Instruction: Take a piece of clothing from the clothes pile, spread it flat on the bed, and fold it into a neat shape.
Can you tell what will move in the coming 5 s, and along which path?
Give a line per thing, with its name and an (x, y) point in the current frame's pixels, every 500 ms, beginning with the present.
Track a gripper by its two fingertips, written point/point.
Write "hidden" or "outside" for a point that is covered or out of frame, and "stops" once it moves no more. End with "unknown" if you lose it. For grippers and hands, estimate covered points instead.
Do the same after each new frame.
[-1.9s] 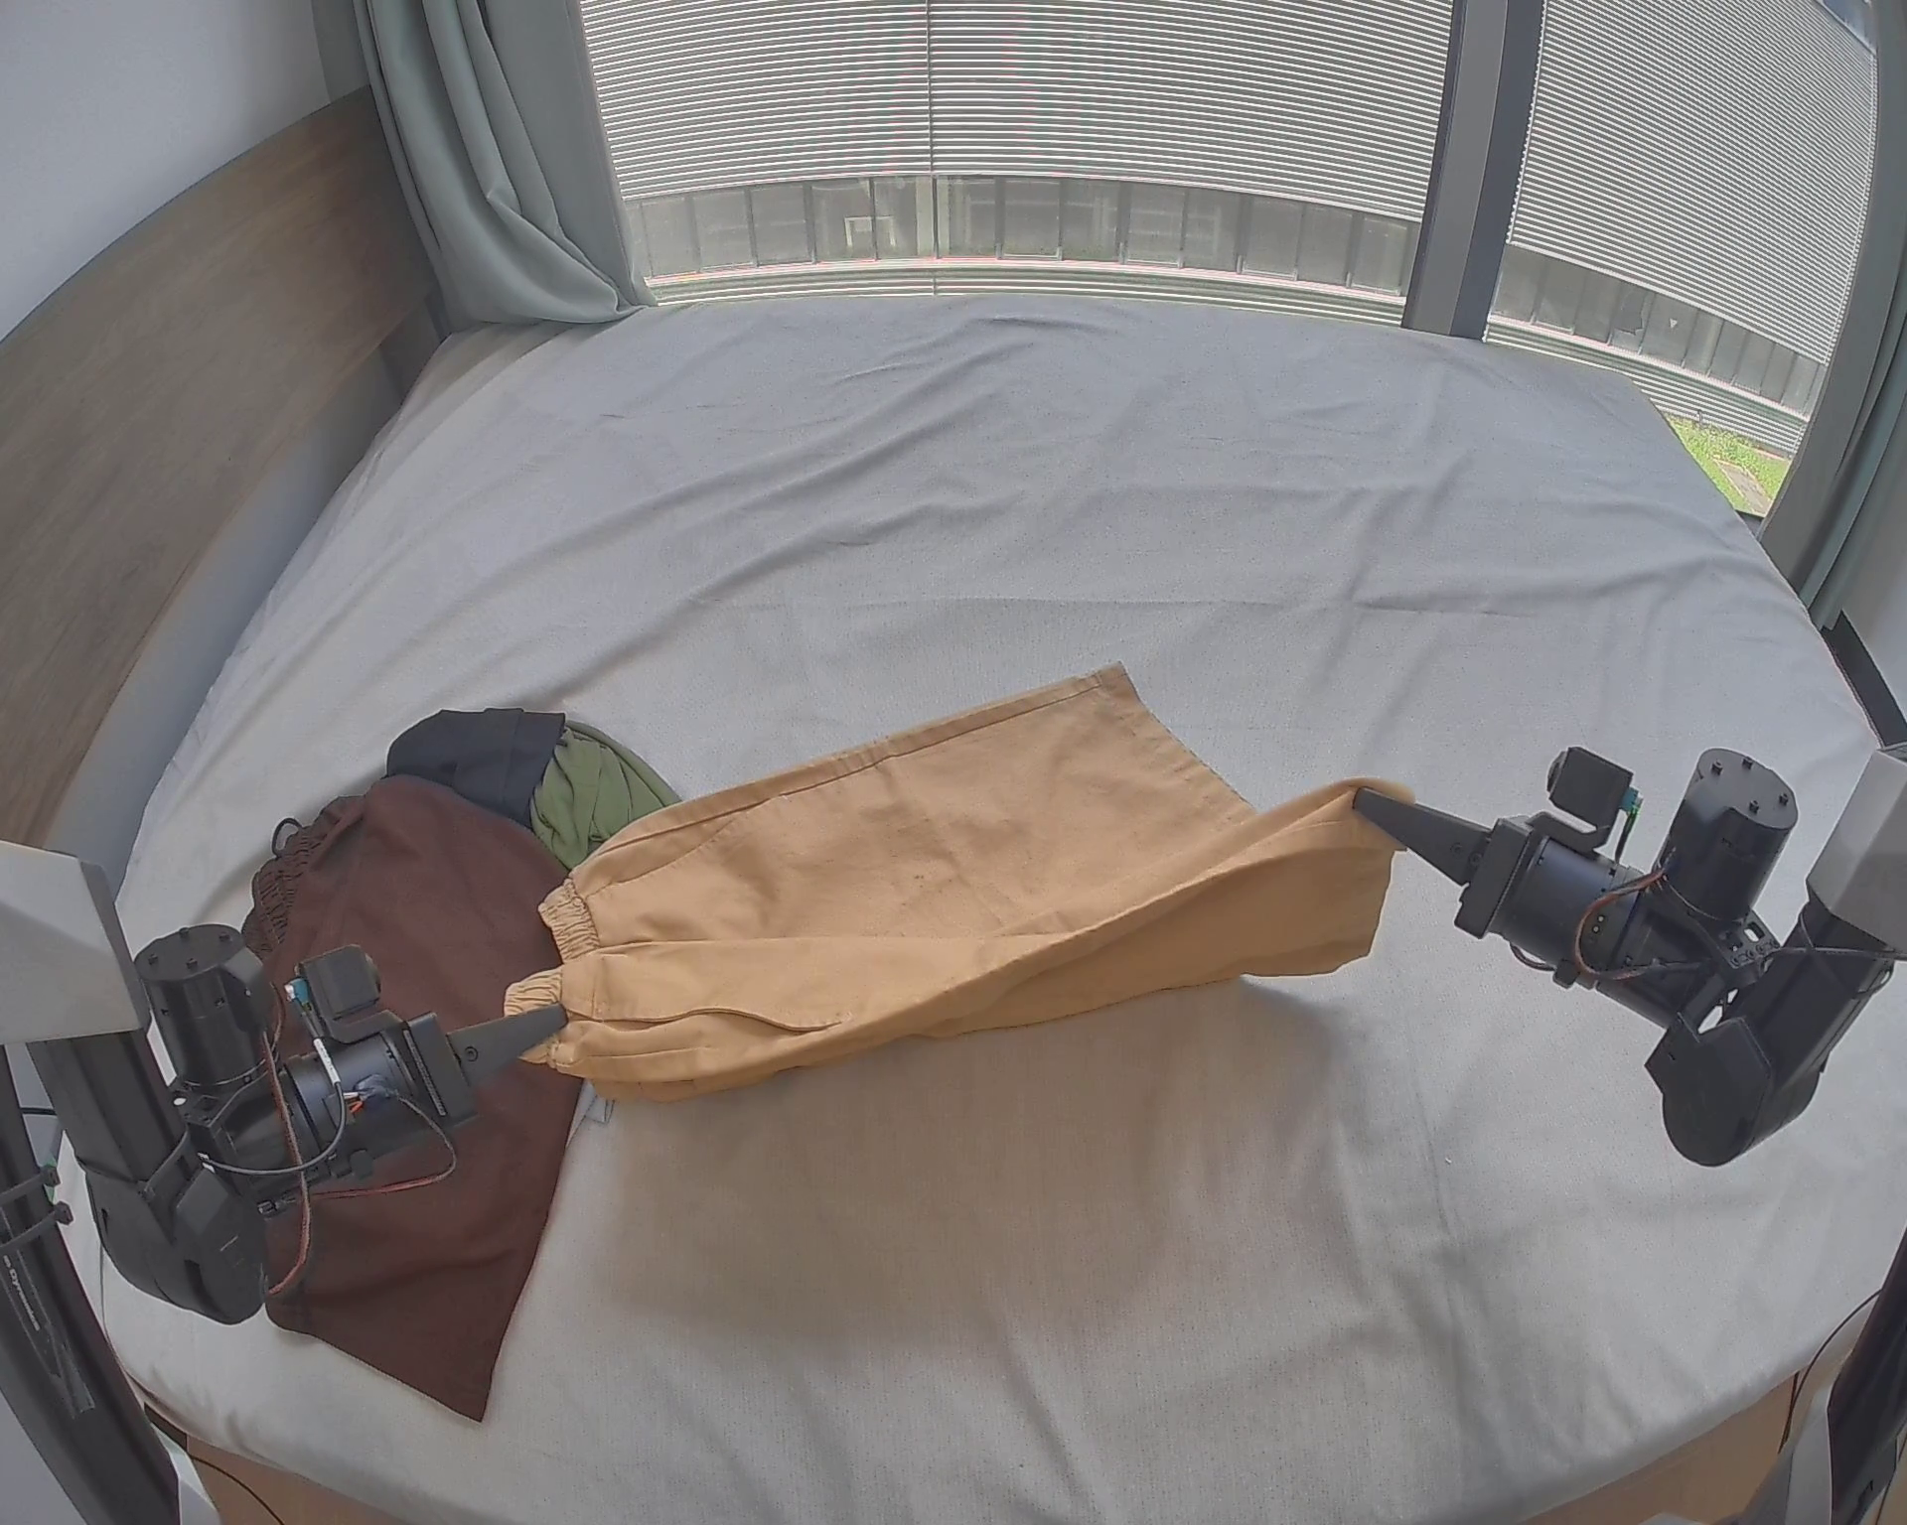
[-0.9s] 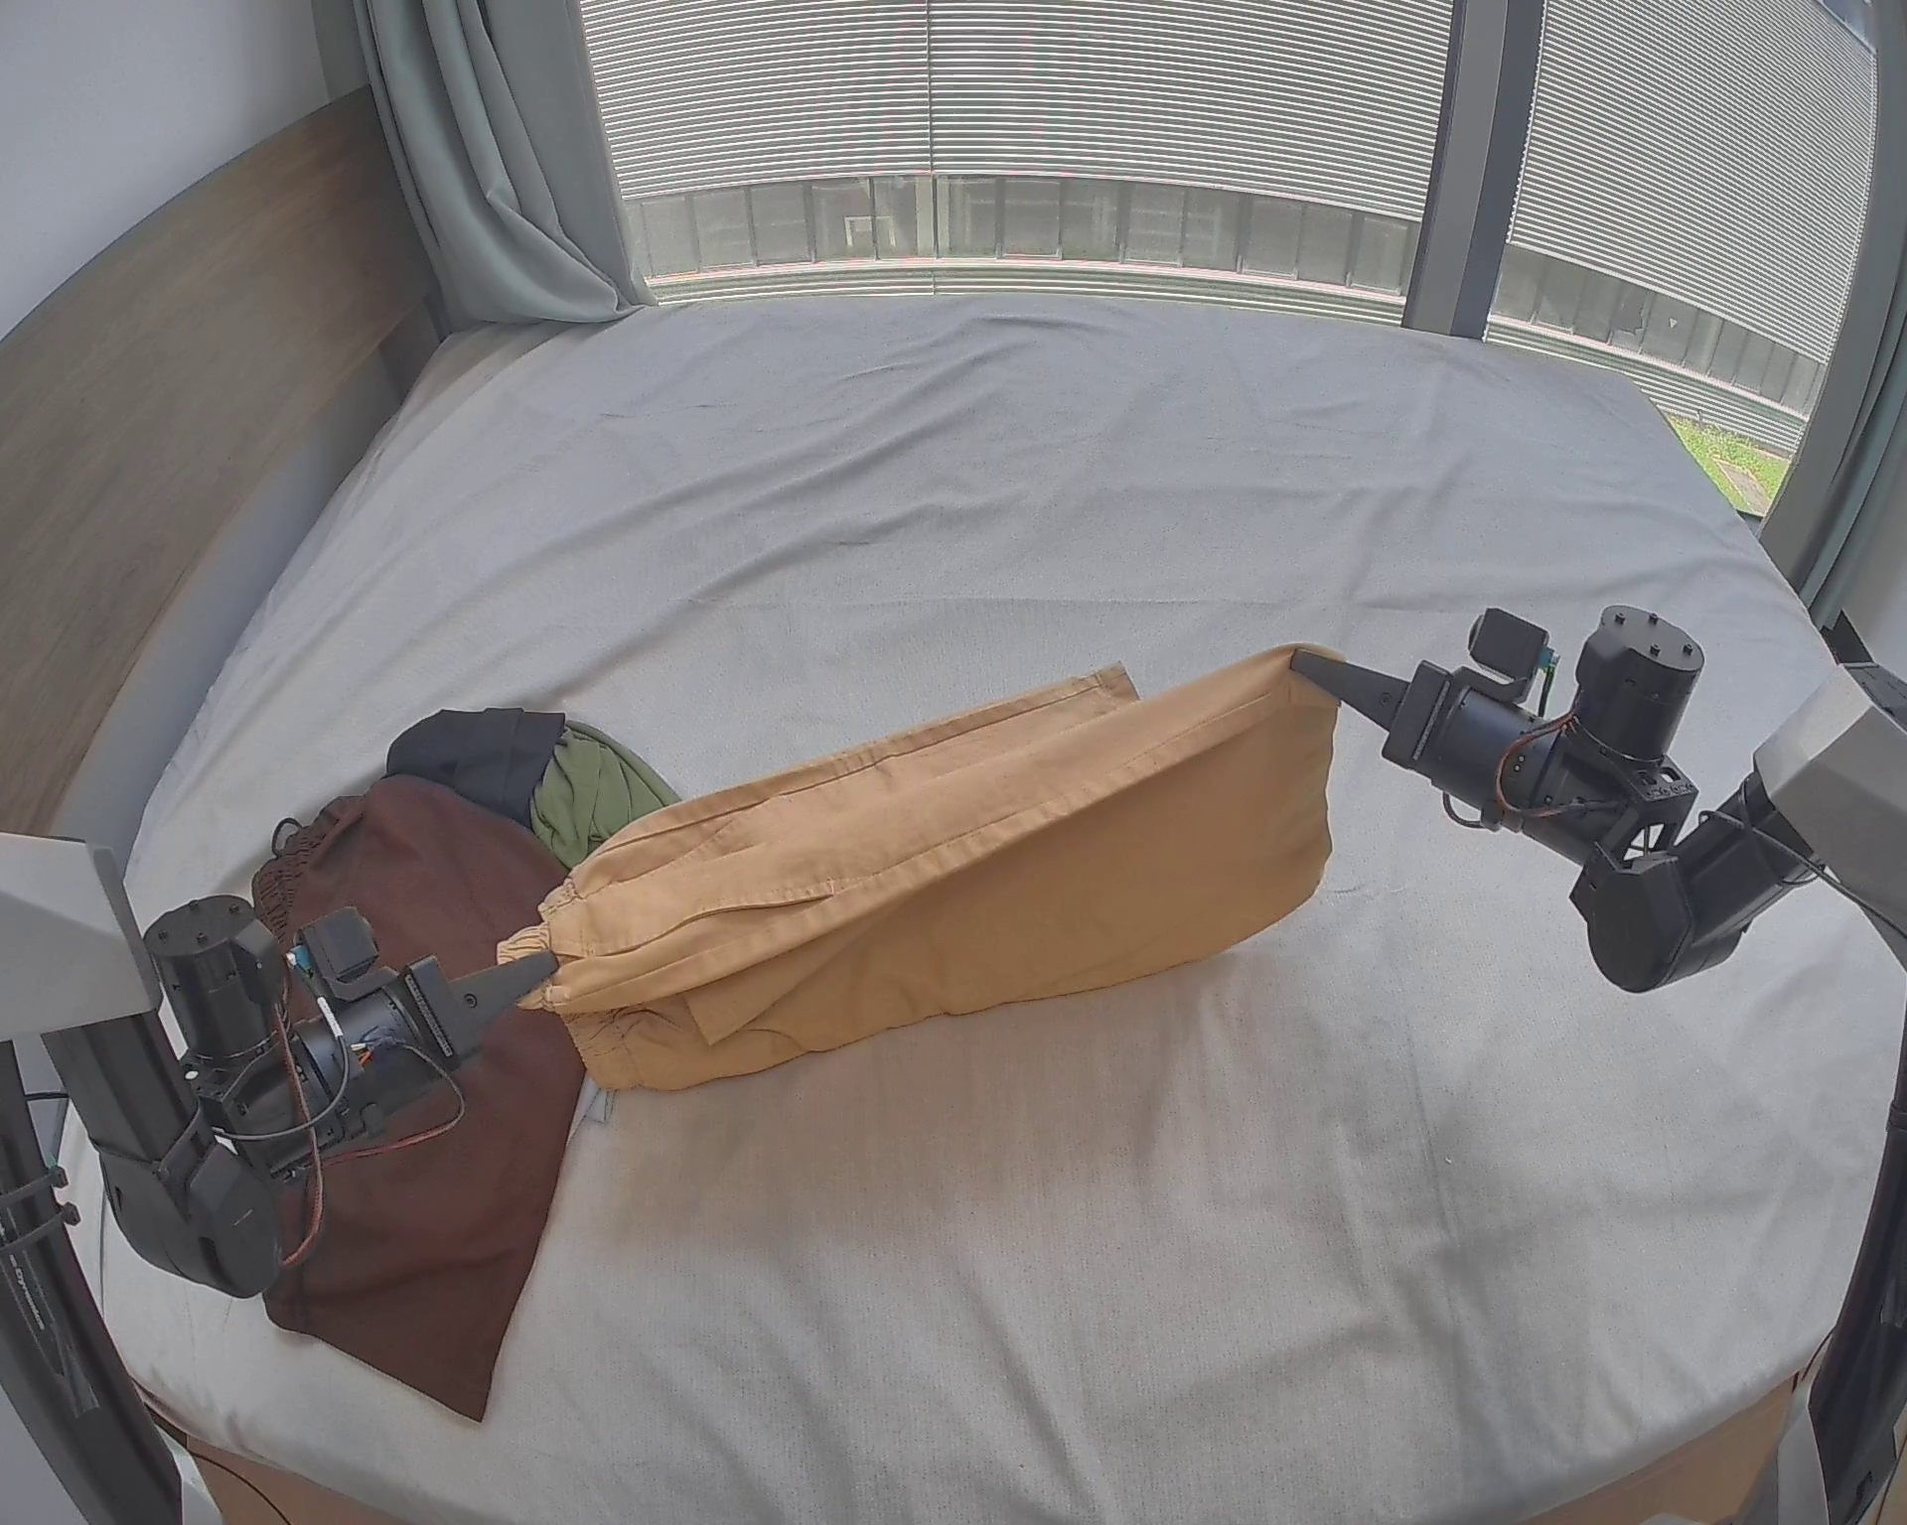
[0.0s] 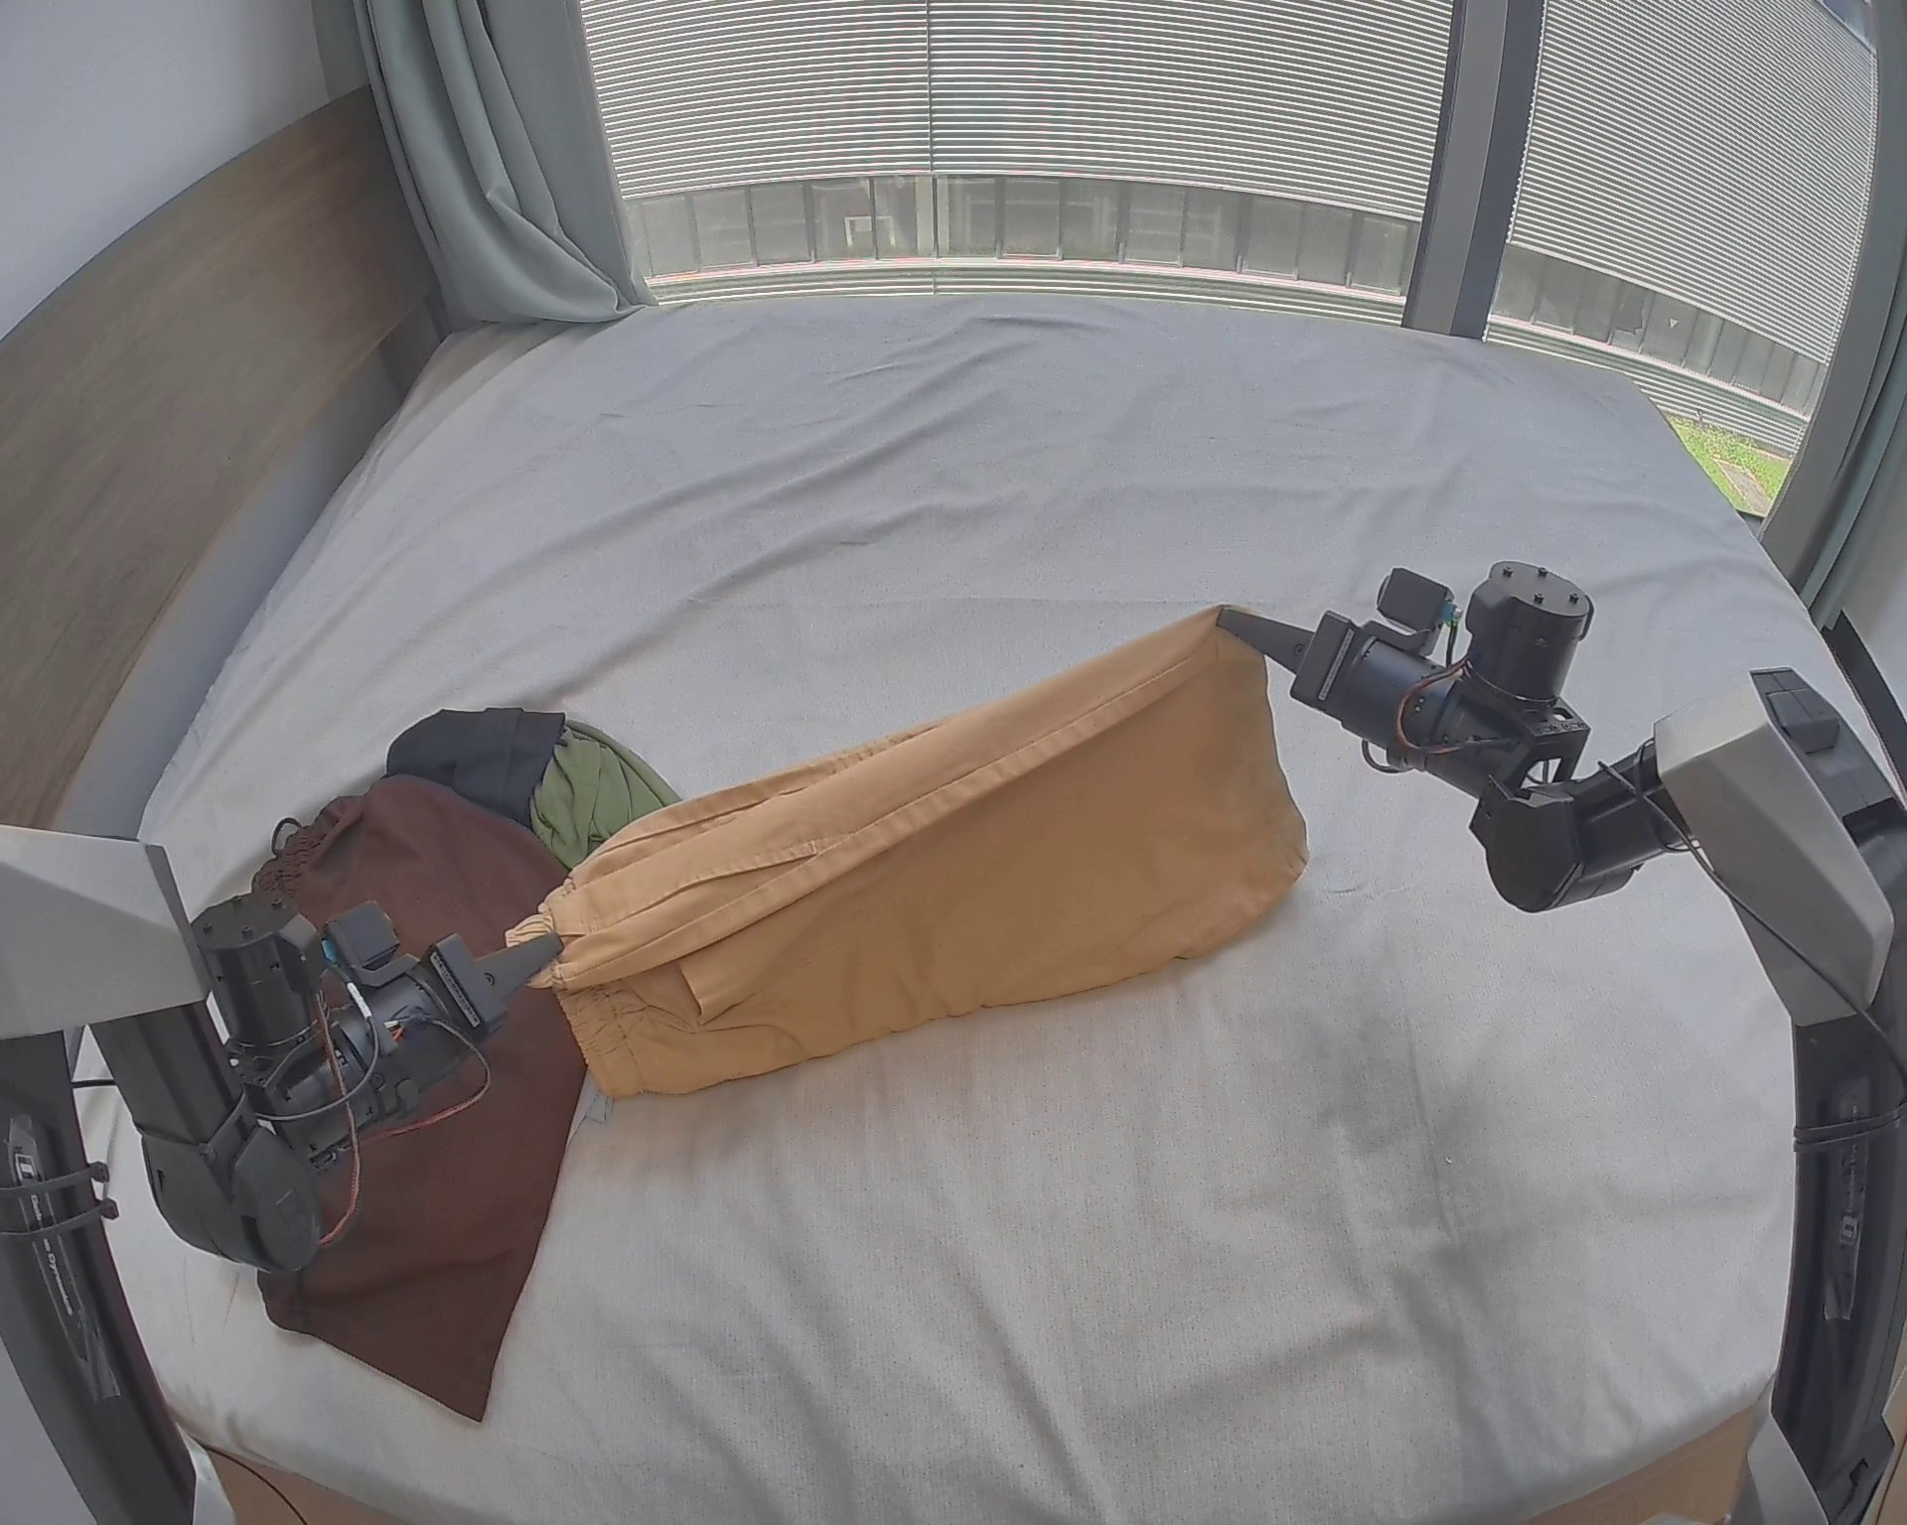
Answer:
robot's left gripper: (550, 951)/(555, 947) (563, 953)/(574, 943) (528, 947)/(587, 884) (527, 938)/(586, 875) (536, 944)/(598, 882) stops
robot's right gripper: (1230, 613)/(1232, 615) (1199, 625)/(1226, 638) (1171, 638)/(1234, 668) (1191, 714)/(1252, 749) (1213, 807)/(1273, 843) (1210, 820)/(1271, 856) (1200, 848)/(1263, 884) (1152, 924)/(1219, 954) (1086, 918)/(1154, 951) (1042, 894)/(1105, 929) (1075, 920)/(1078, 922)

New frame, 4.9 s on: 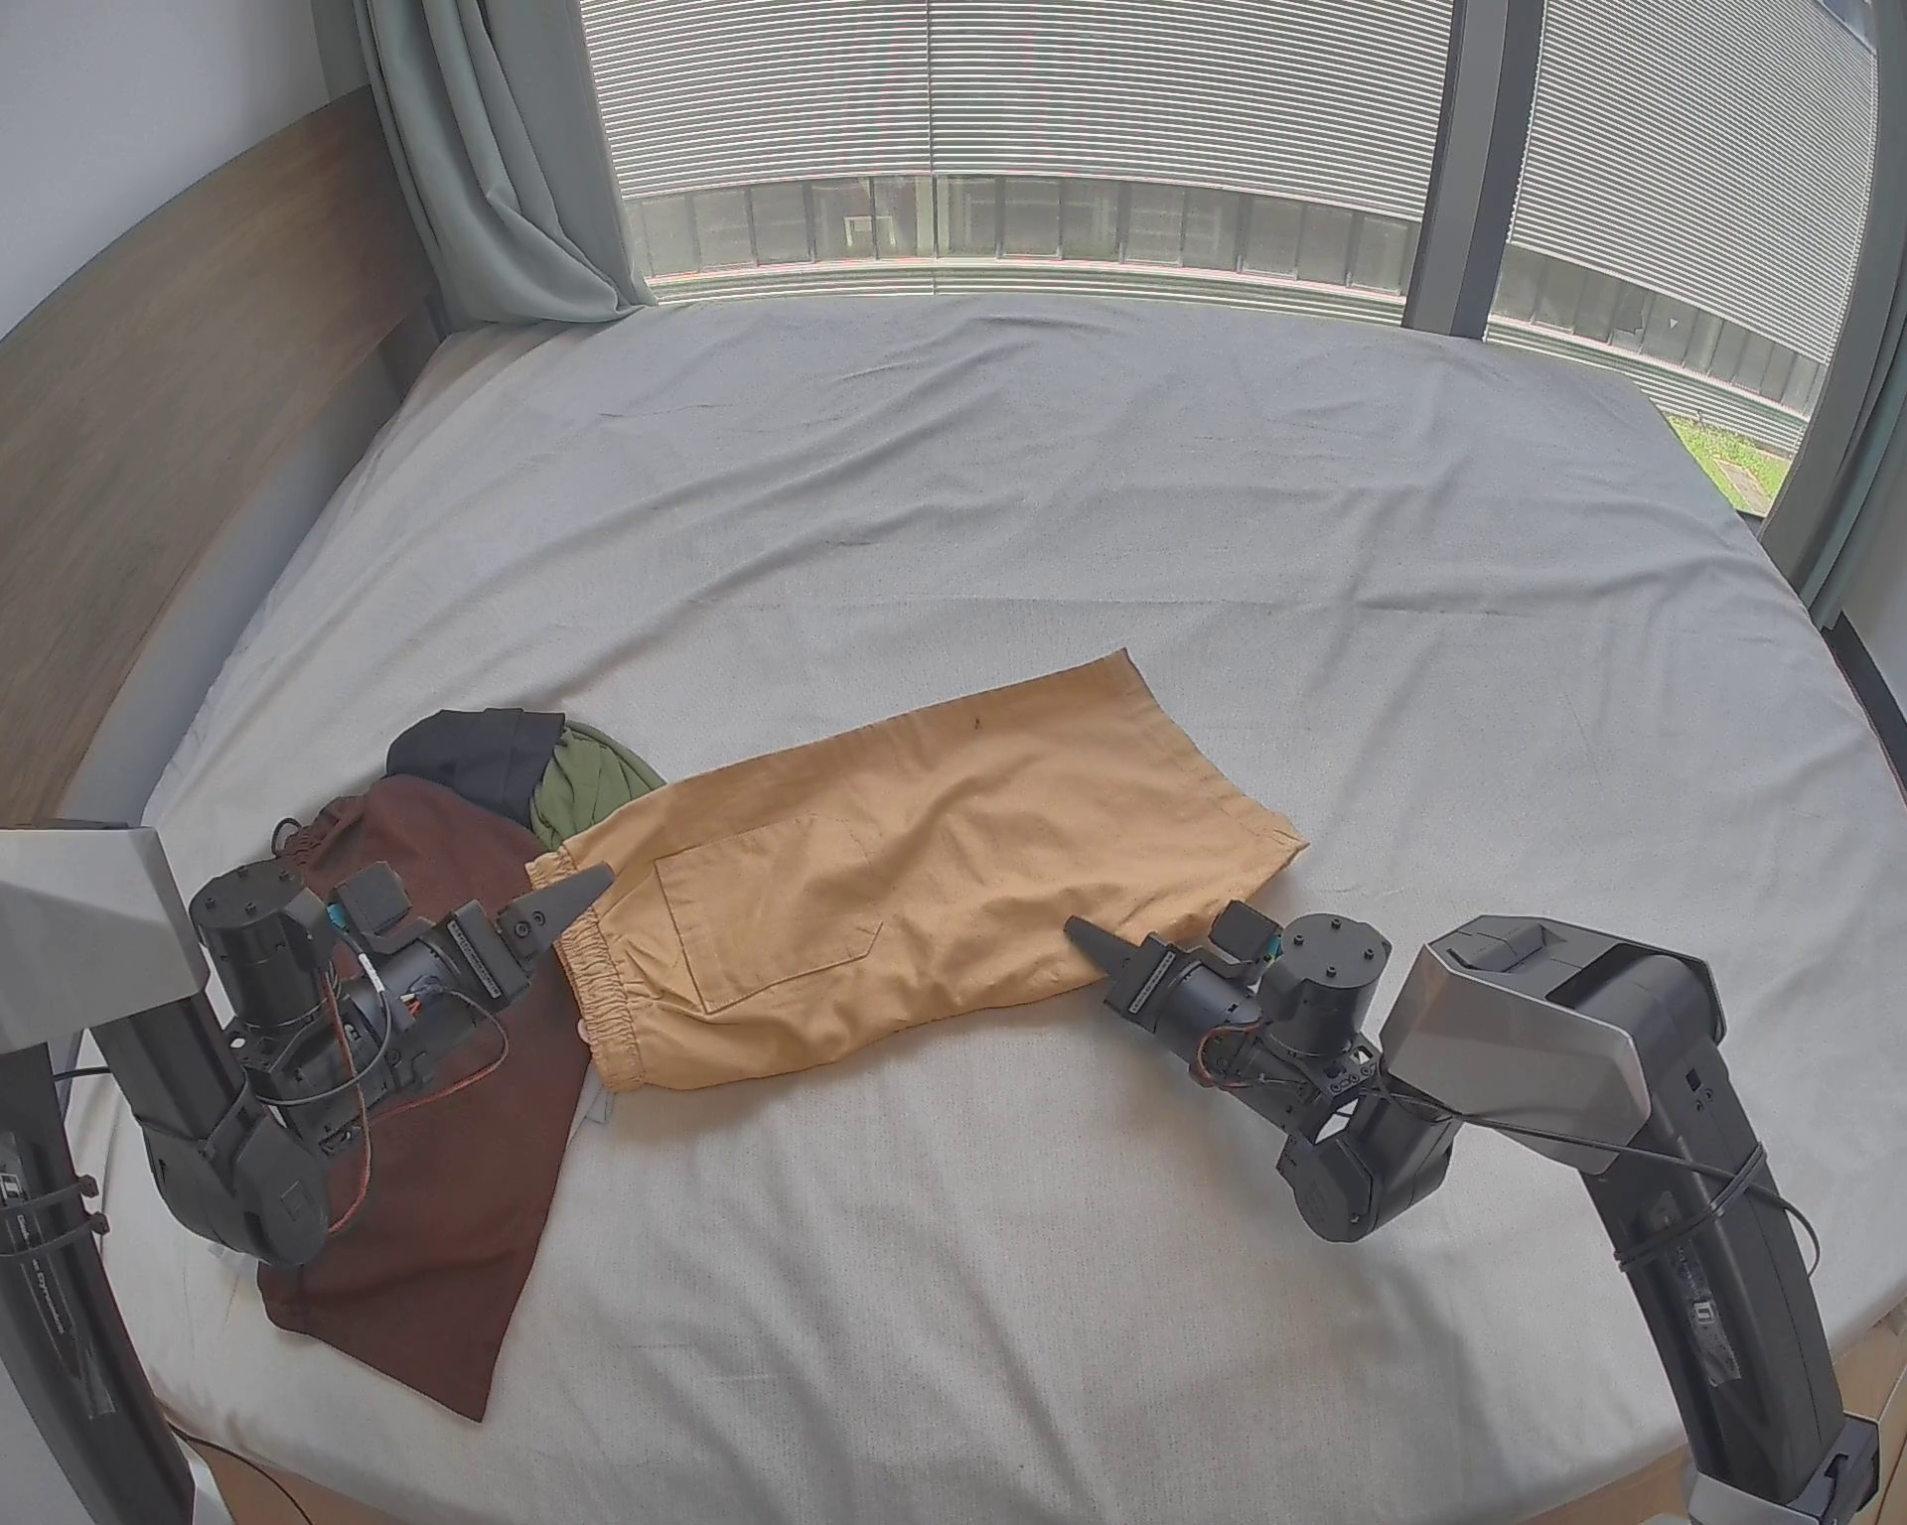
tan shorts: (915, 870) (936, 897) (957, 925) (983, 958) (1028, 1014) (1044, 1036) stops
robot's left gripper: (536, 927)/(606, 879) (534, 946)/(601, 916) (521, 949)/(588, 920) (533, 956)/(604, 928) (562, 953)/(639, 927) stops
robot's right gripper: (1073, 918)/(1078, 921) (1083, 931)/(1087, 932) (1105, 964)/(1109, 966) (1151, 1045)/(1155, 1047) (1207, 1119)/(1212, 1121) (1219, 1143)/(1223, 1145) (1205, 1145)/(1232, 1155) (1182, 1232)/(1272, 1233) (1212, 1143)/(1295, 1145) (1230, 1136)/(1313, 1143) (1225, 1133)/(1312, 1128)

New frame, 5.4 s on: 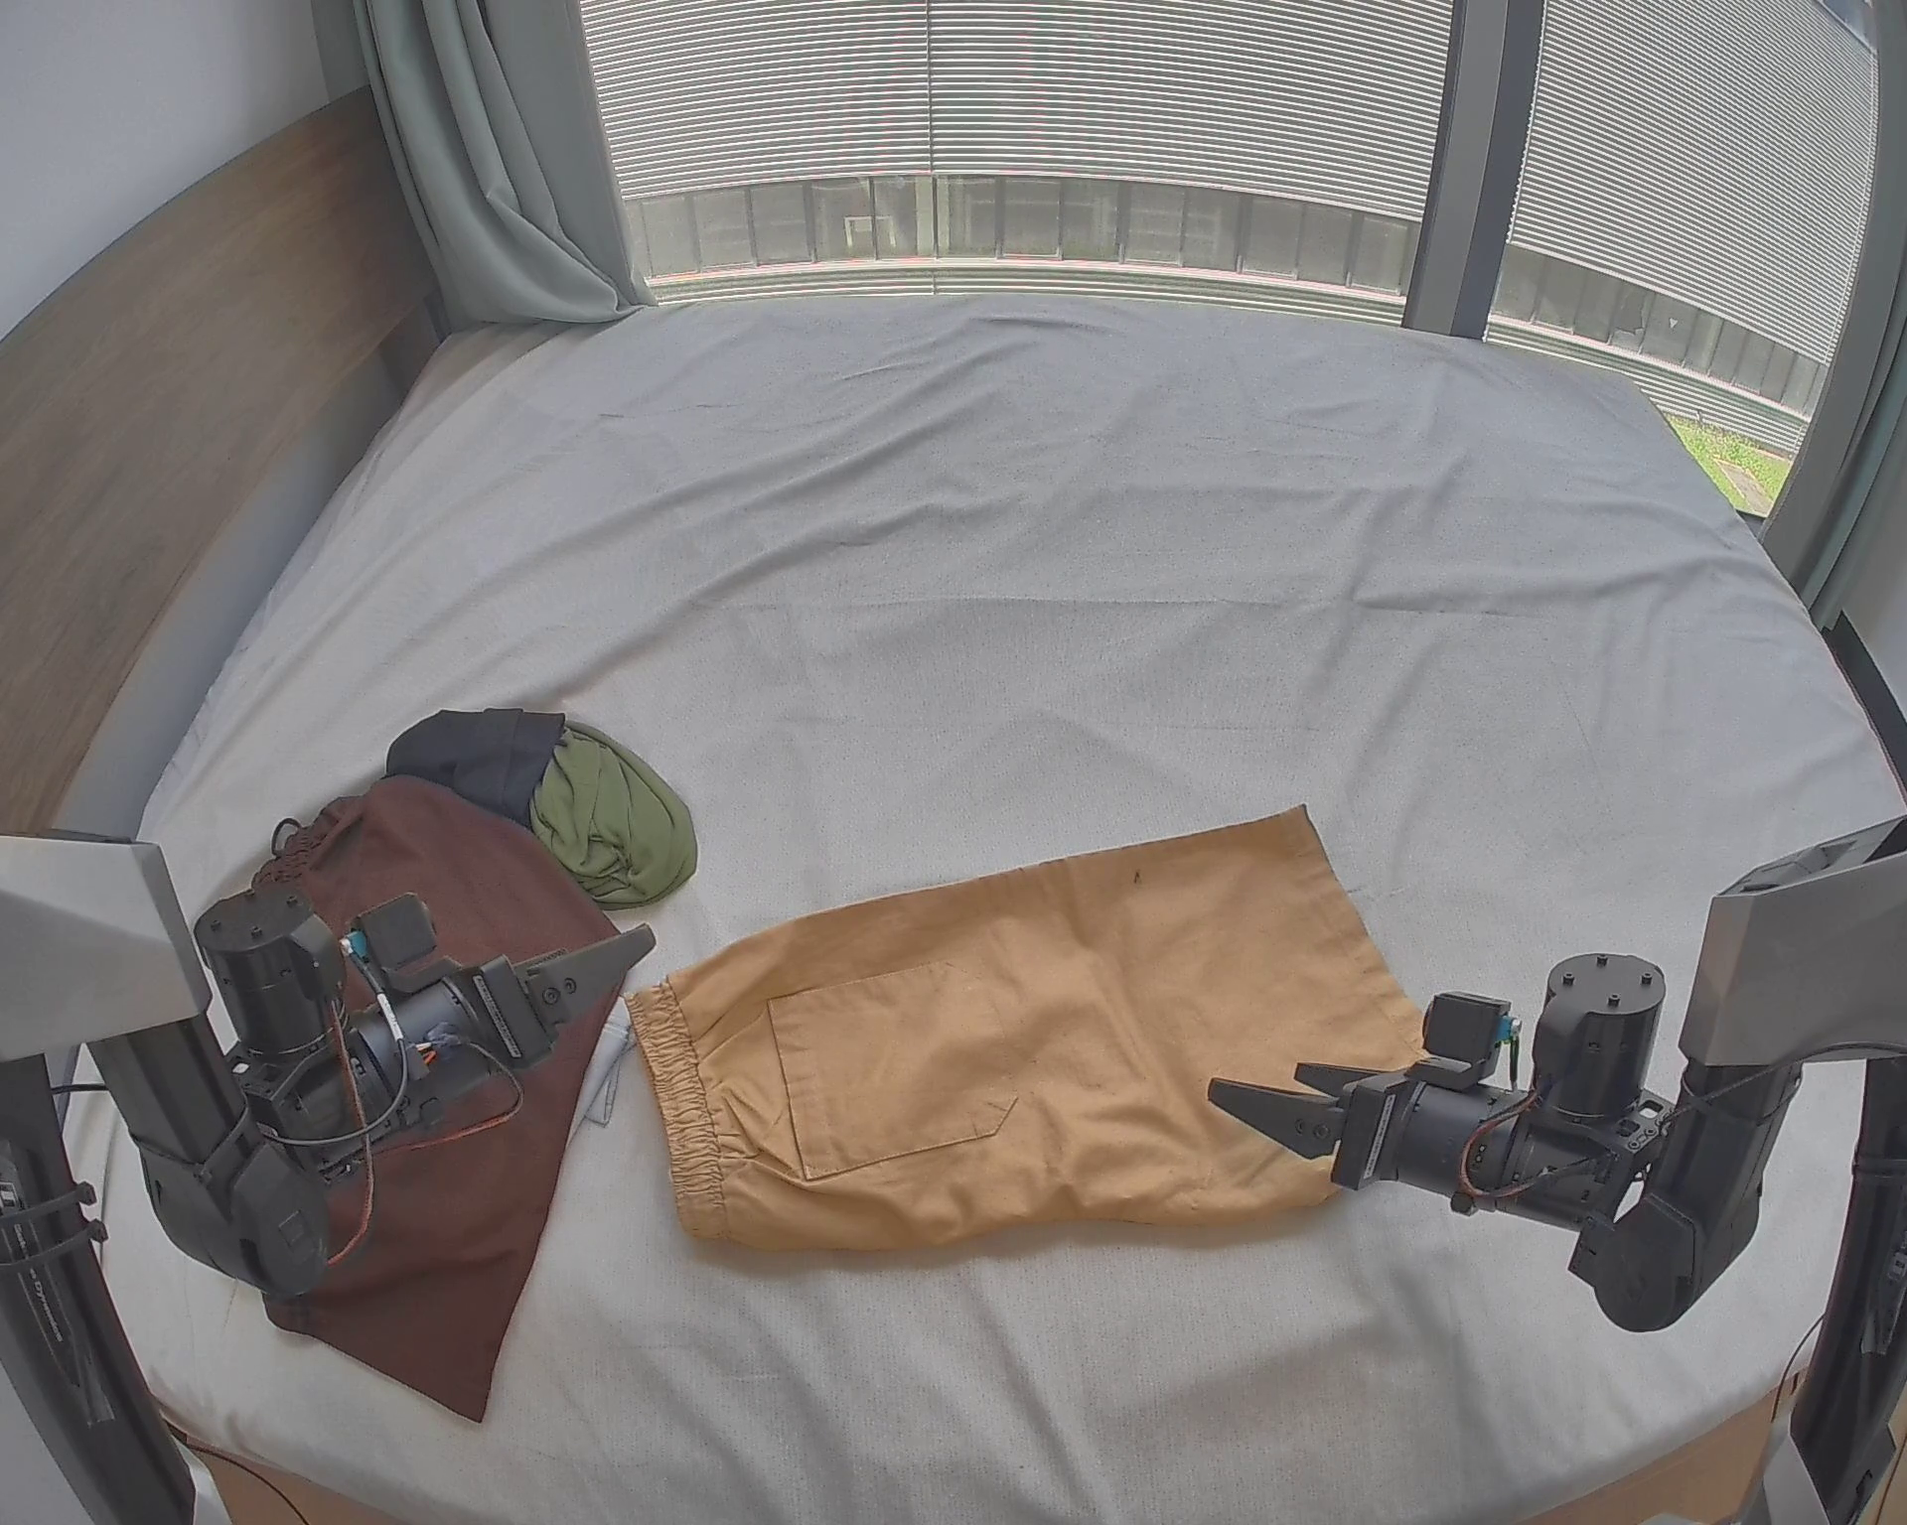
tan shorts: (1043, 1042) (1043, 1042) (1043, 1042) (1043, 1042) (1043, 1042) (1043, 1042) (1041, 1042) (1022, 1044) (985, 1049) (942, 1054) (900, 1051)
robot's left gripper: (568, 960)/(648, 942) (587, 1007)/(666, 989) (616, 1074)/(690, 1050) (655, 1129)/(726, 1097) (698, 1133)/(758, 1075) (718, 1111)/(784, 1053) (750, 1093)/(758, 1085) (734, 1095)/(742, 1087) (689, 1064)/(697, 1057) (632, 1057)/(638, 1050) (586, 1035)/(591, 1028)

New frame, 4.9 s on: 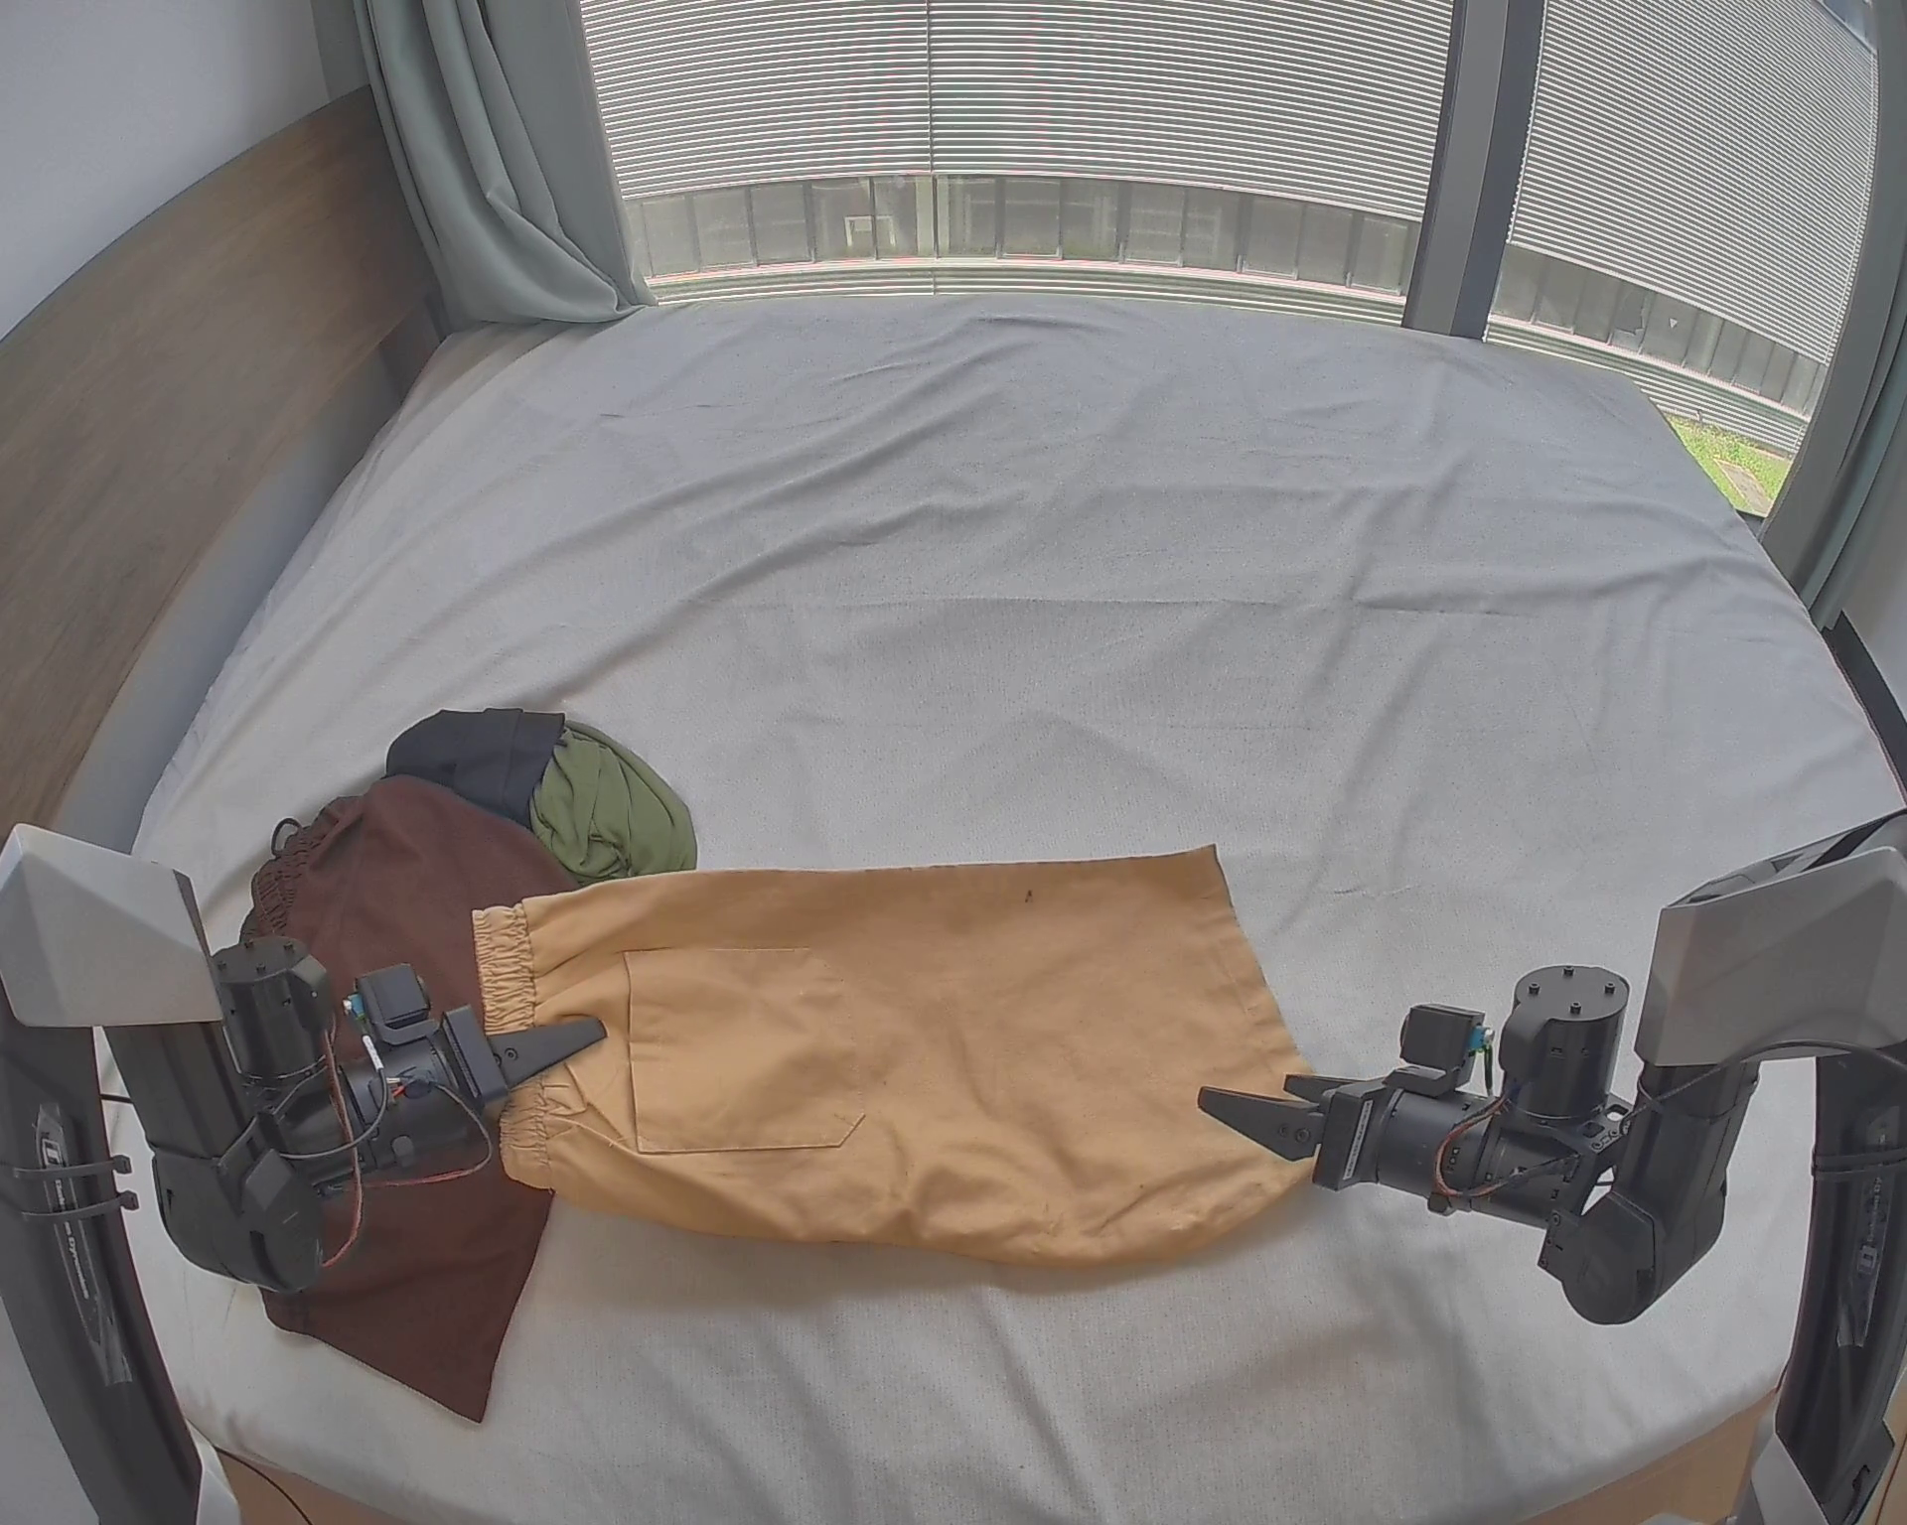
tan shorts: (906, 1051) (879, 1051) (890, 1045) (919, 1044) (956, 1045) (992, 1045) (1019, 1042) (1035, 1044) (1048, 1048) (1055, 1054) (1064, 1061)
robot's left gripper: (594, 1038)/(599, 1031) (561, 1025)/(565, 1017) (580, 995)/(584, 987) (667, 958)/(673, 950) (758, 965)/(765, 958) (849, 991)/(857, 985) (936, 950)/(943, 942) (1007, 962)/(1014, 953) (1059, 993)/(1066, 983) (1061, 996)/(1075, 979) (1014, 1012)/(1067, 948)
robot's right gripper: (1205, 1090)/(1289, 1076) (1205, 1093)/(1289, 1077) (1200, 1097)/(1284, 1080) (1198, 1095)/(1283, 1077) (1198, 1093)/(1282, 1076) (1198, 1093)/(1282, 1075) (1198, 1088)/(1282, 1070) (1196, 1065)/(1282, 1049) (1196, 1037)/(1281, 1023) (1195, 1028)/(1281, 1015) (1194, 1020)/(1280, 1008)

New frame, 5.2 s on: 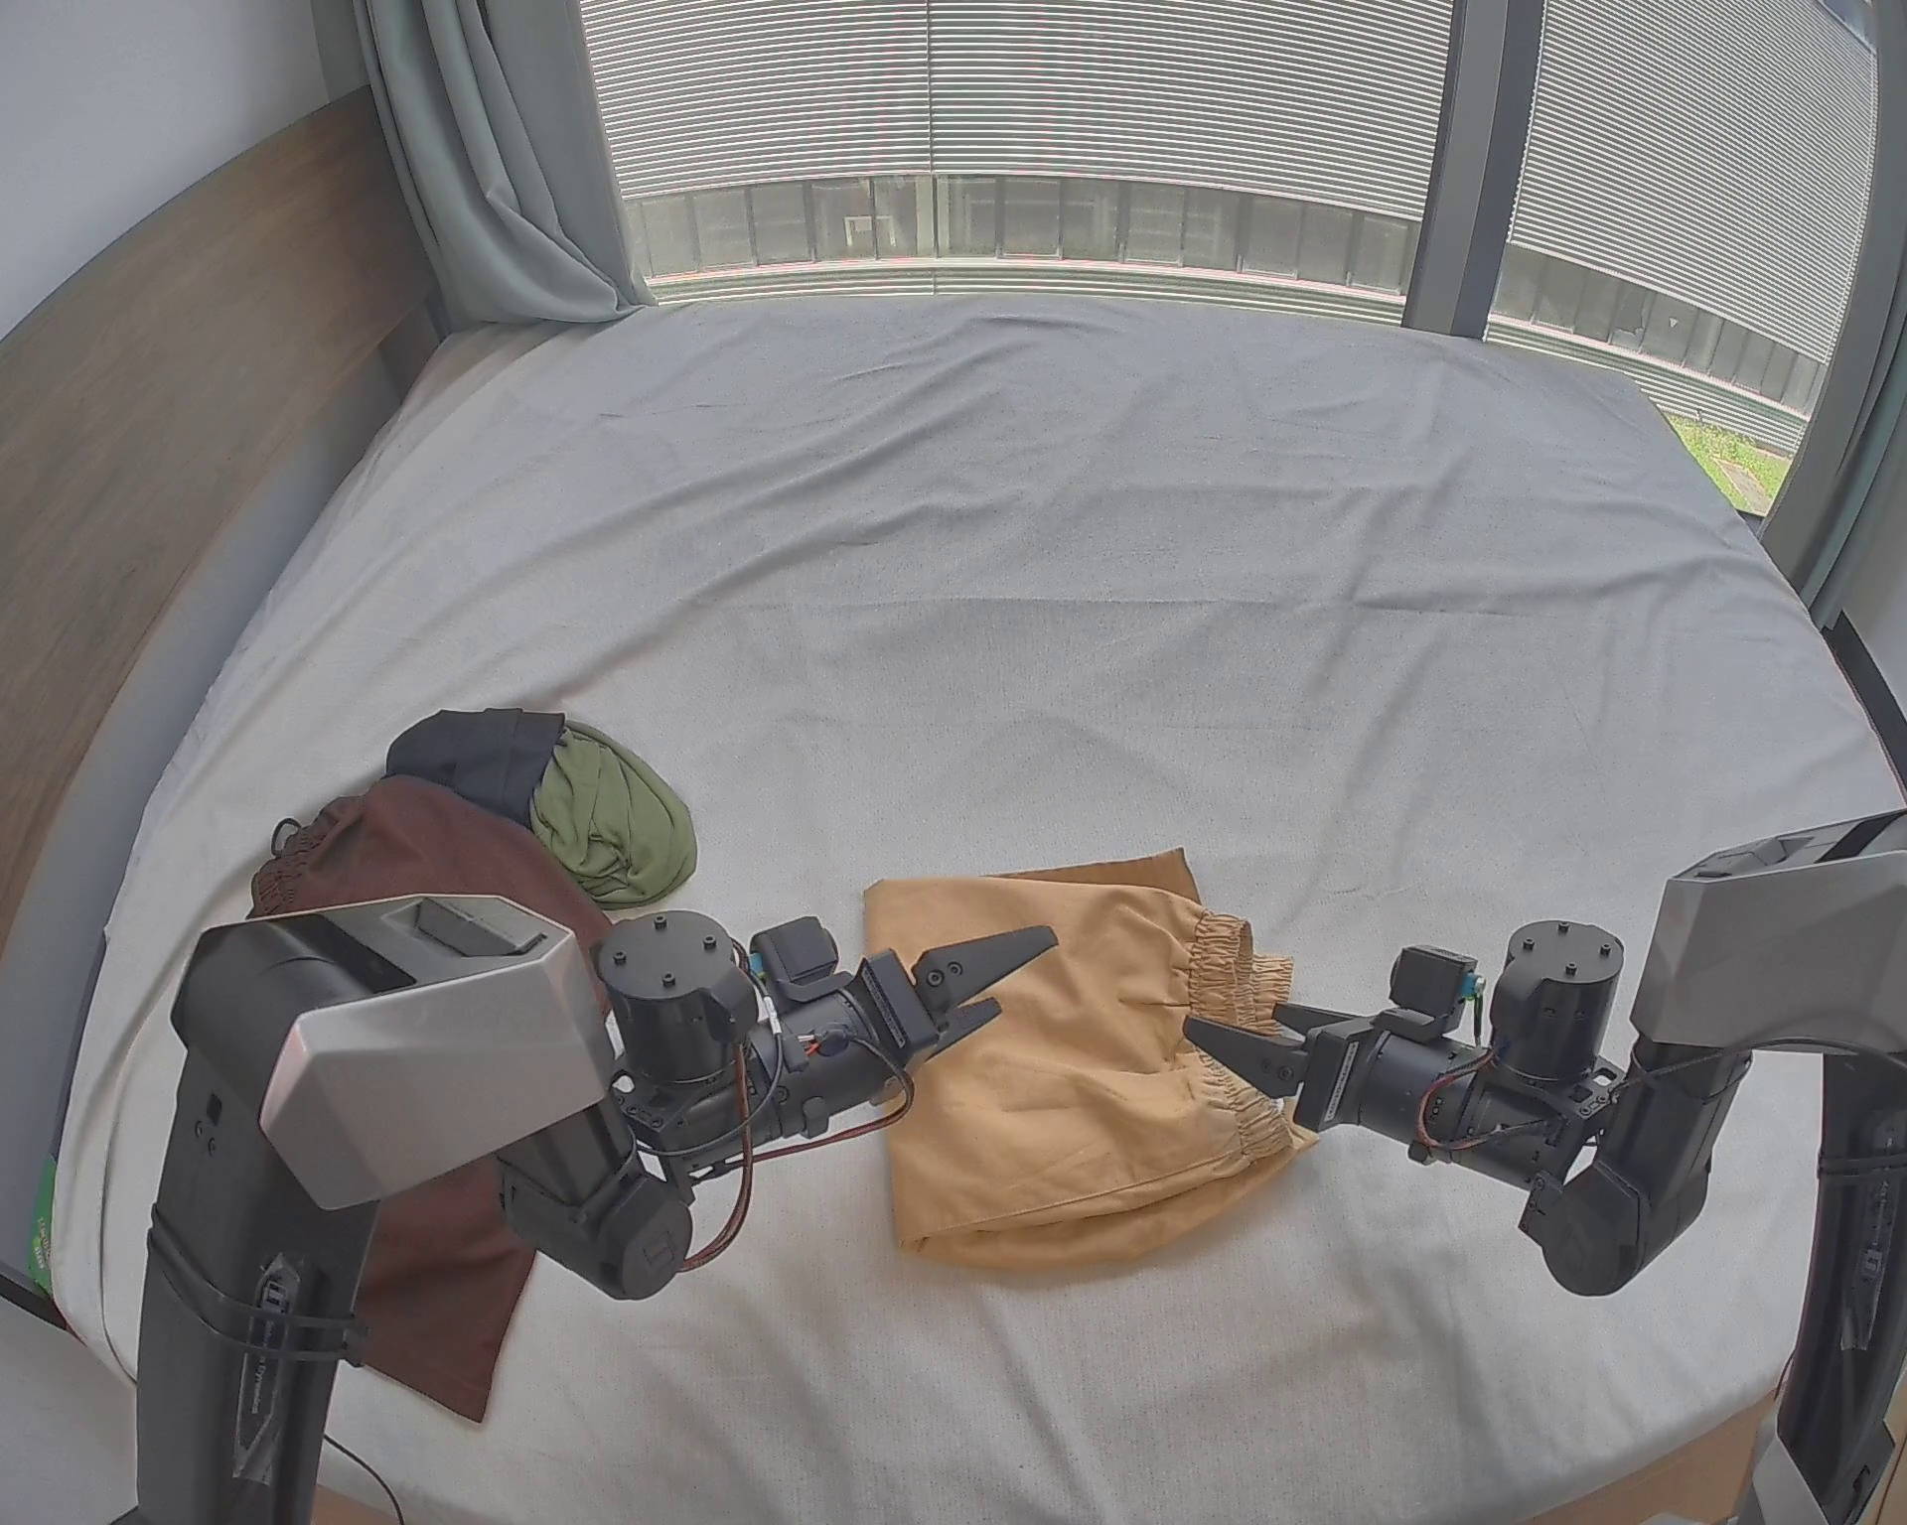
robot's left gripper: (995, 1006)/(1049, 943) (895, 1002)/(958, 950) (756, 972)/(810, 918) (738, 978)/(795, 931) (737, 983)/(801, 950) (738, 992)/(805, 965) stops
robot's right gripper: (1190, 1018)/(1277, 1005) (1149, 1053)/(1237, 1036) (1141, 1132)/(1232, 1113) (1145, 1164)/(1237, 1140) (1189, 1107)/(1278, 1088) (1231, 1091)/(1317, 1079) (1222, 1124)/(1309, 1113) (1193, 1147)/(1278, 1140) (1161, 1139)/(1246, 1134) (1197, 1131)/(1210, 1130) (1183, 1125)/(1199, 1124)

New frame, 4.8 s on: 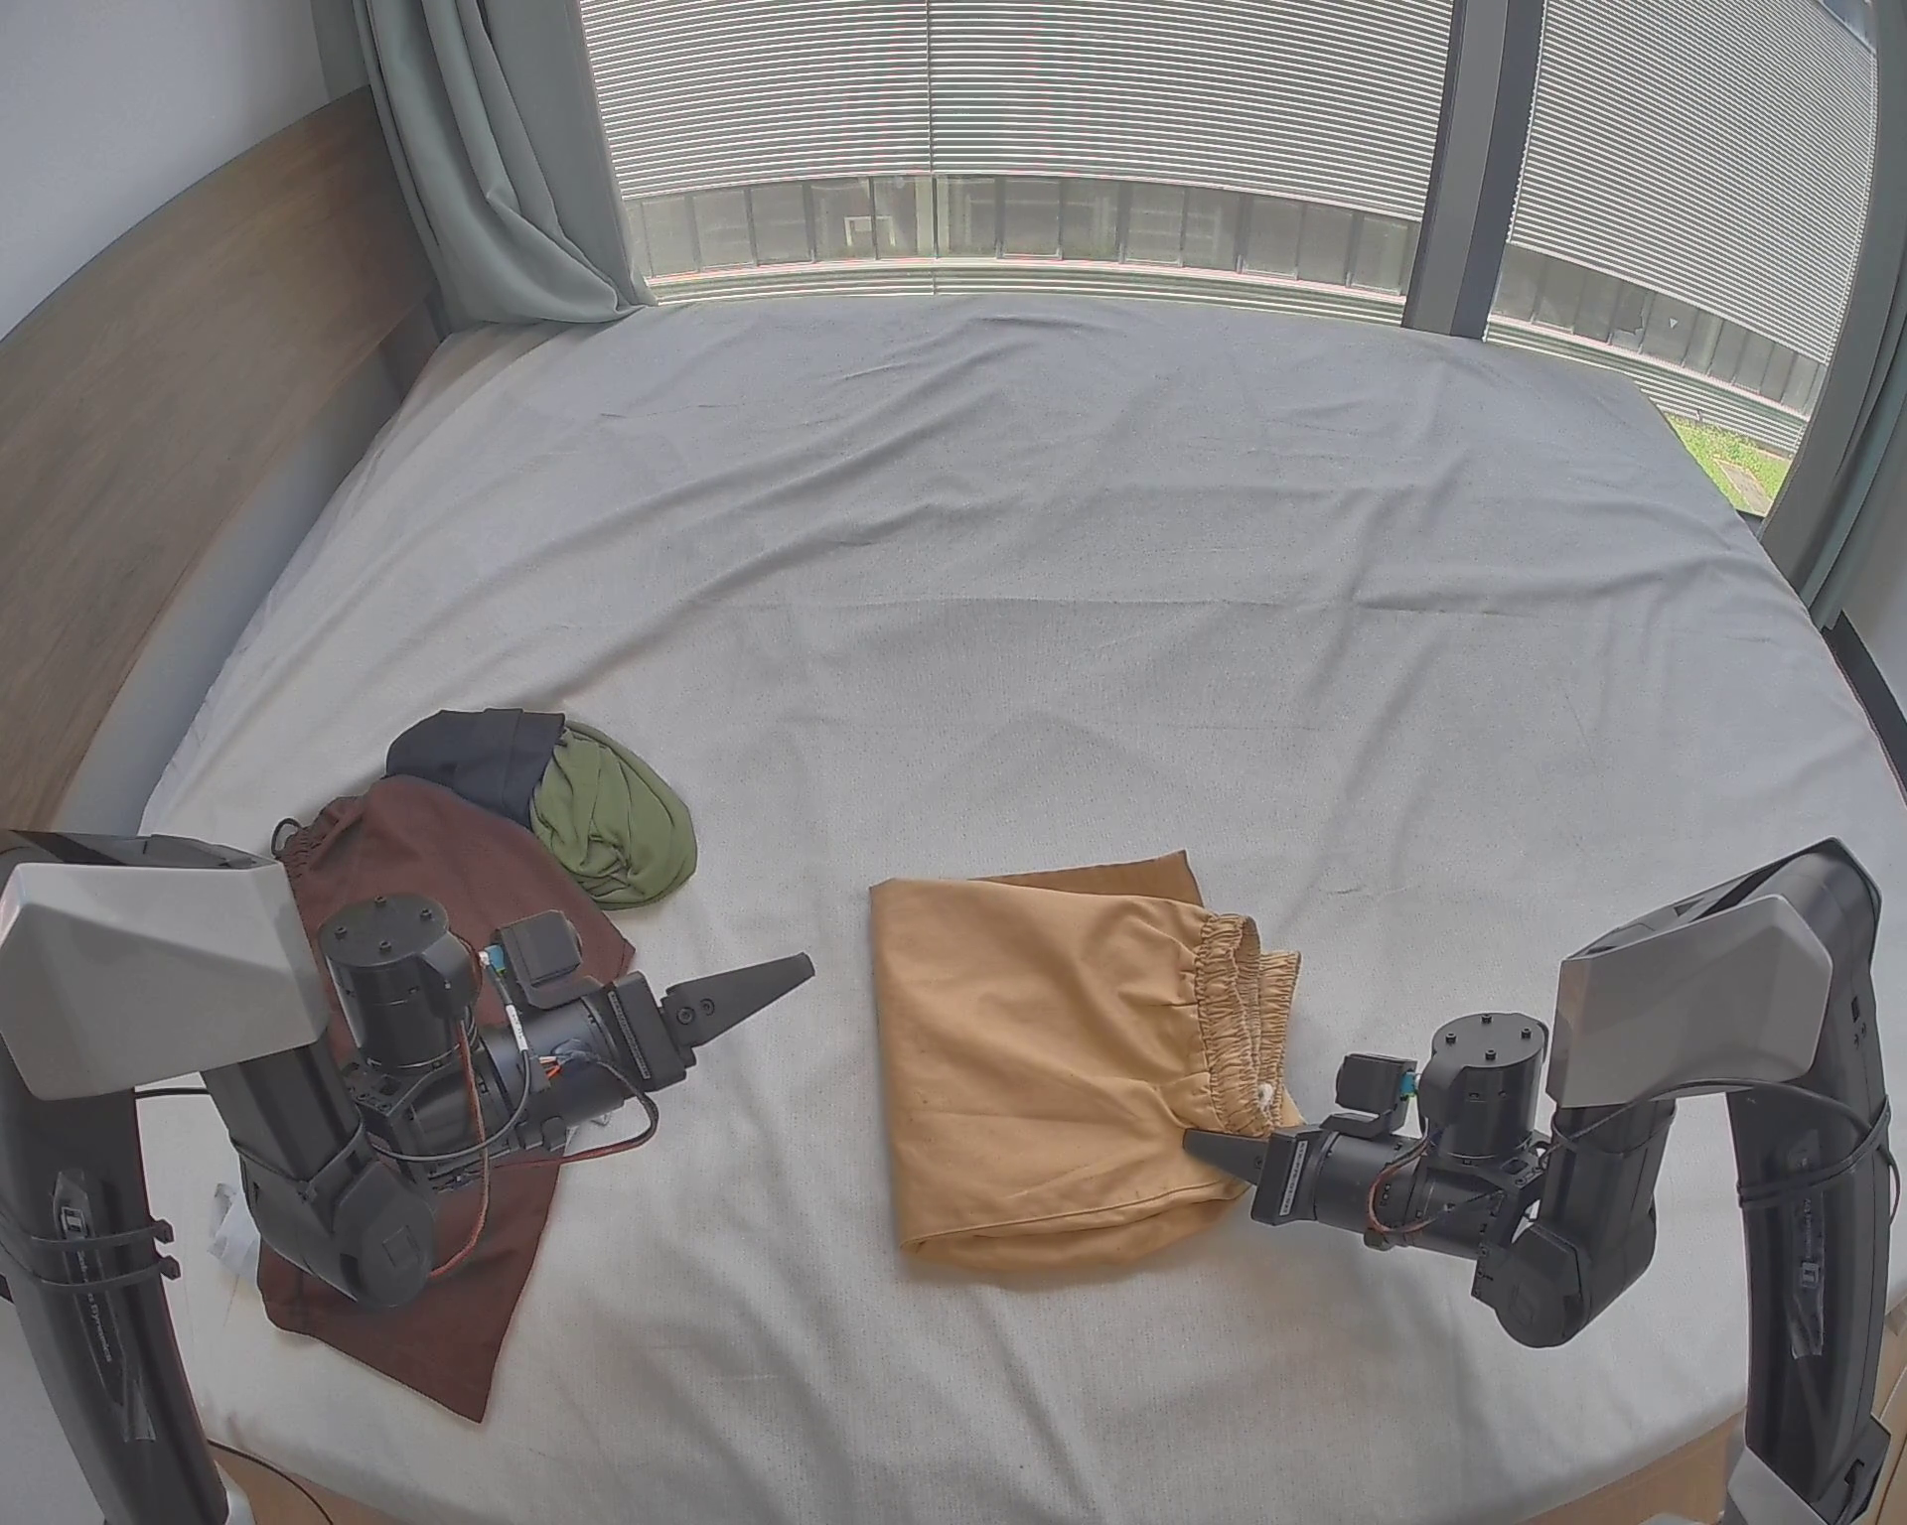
tan shorts: (1070, 1063) (1070, 1051) (1070, 1035) (1069, 1006) (1068, 960) (1066, 900) (1064, 819) (1043, 754) (1038, 746) (1032, 739) (1028, 733)
robot's left gripper: (738, 1000)/(806, 972) (737, 1001)/(806, 975) (705, 973)/(800, 1023) (675, 959)/(773, 1036) stops
robot's right gripper: (1188, 1133)/(1204, 1132) (1185, 1086)/(1201, 1084) (1188, 1034)/(1203, 1033) (1181, 990)/(1196, 992) (1169, 894)/(1182, 899) (1162, 806)/(1172, 812) (1156, 710)/(1165, 718) (1137, 649)/(1146, 658) (1120, 575)/(1128, 586) (1090, 596)/(1099, 606) (1102, 625)/(1111, 635)

